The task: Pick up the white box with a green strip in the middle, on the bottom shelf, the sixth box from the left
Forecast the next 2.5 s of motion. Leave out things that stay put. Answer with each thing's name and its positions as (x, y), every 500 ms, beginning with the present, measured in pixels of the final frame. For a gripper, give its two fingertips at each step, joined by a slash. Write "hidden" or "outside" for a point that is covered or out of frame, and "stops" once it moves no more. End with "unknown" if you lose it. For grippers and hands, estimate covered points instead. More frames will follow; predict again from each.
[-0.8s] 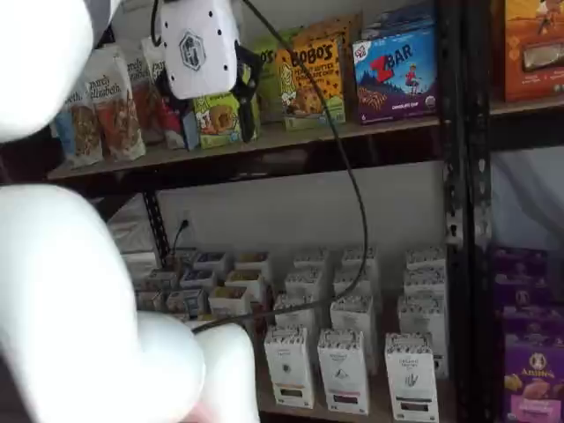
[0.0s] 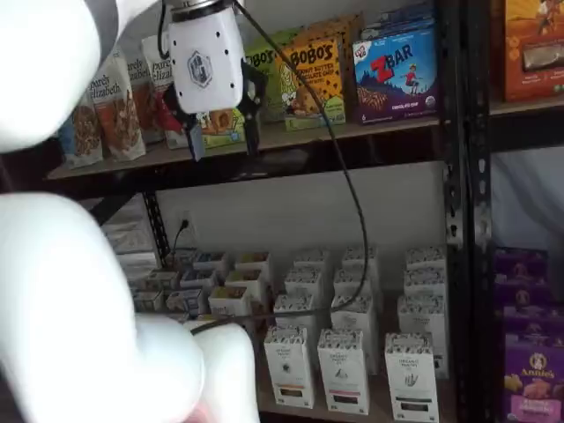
gripper: (201, 152)/(251, 147) (220, 206)/(266, 203) (228, 246)/(272, 242) (242, 273)/(282, 270) (270, 301)/(309, 299) (294, 325)/(332, 324)

